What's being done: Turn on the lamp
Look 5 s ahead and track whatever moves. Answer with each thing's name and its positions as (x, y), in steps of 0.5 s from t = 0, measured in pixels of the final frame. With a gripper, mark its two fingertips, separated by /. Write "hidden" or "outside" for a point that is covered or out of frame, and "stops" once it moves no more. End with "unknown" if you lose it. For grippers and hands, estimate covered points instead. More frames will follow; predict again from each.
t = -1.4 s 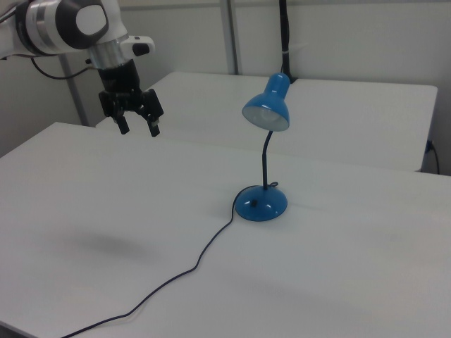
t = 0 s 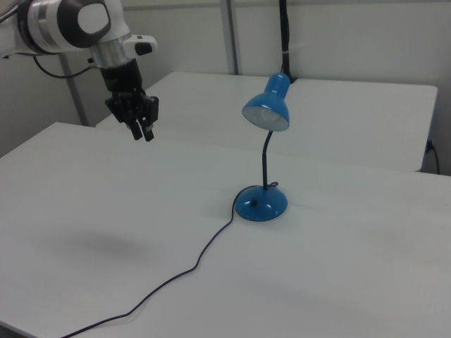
gripper: (151, 139)/(141, 139) (148, 139)/(148, 139) (161, 140)/(161, 140) (206, 161)/(205, 161) (239, 190)/(239, 190) (252, 193)/(252, 192) (254, 197)/(254, 197) (258, 198)/(258, 198) (260, 204)/(260, 204) (263, 200)/(263, 200) (261, 194)/(260, 194)

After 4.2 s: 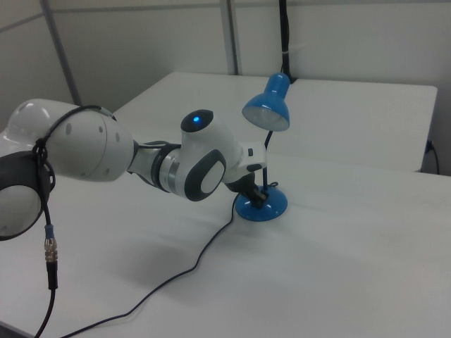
gripper: (261, 205)/(261, 205) (266, 195)/(266, 194) (257, 195)/(257, 195) (256, 199)/(255, 199) (256, 199)/(255, 199) (256, 199)/(256, 199) (253, 197)/(253, 197) (192, 181)/(191, 181) (143, 156)/(143, 156) (153, 156)/(151, 156) (171, 151)/(153, 148)

